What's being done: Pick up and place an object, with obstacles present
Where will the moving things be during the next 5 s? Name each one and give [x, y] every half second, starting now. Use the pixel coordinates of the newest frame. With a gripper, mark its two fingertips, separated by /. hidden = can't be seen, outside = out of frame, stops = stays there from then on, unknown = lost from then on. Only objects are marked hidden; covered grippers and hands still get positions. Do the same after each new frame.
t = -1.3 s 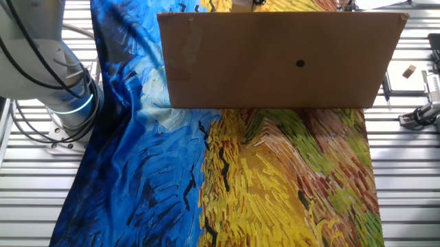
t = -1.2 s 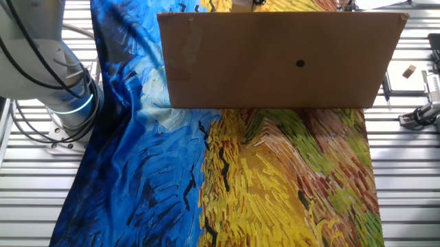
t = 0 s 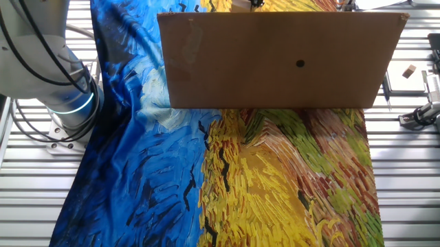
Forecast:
light wooden block: [242, 5] [245, 5] [250, 5] [256, 5] stops
gripper: [237, 7]/[252, 14] [239, 8]/[254, 15] [245, 8]/[260, 15] [250, 8]/[266, 15] [251, 9]/[267, 16] [252, 10]/[268, 17] [252, 10]/[268, 17] [252, 10]/[268, 16] [250, 8]/[269, 16] outside/[269, 7] outside

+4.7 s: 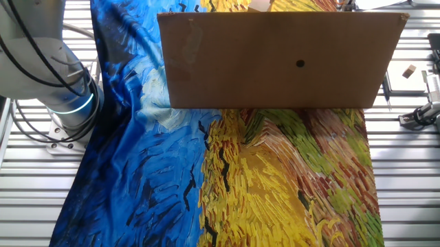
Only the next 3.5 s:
gripper: outside/[271, 2] outside outside outside outside outside stops

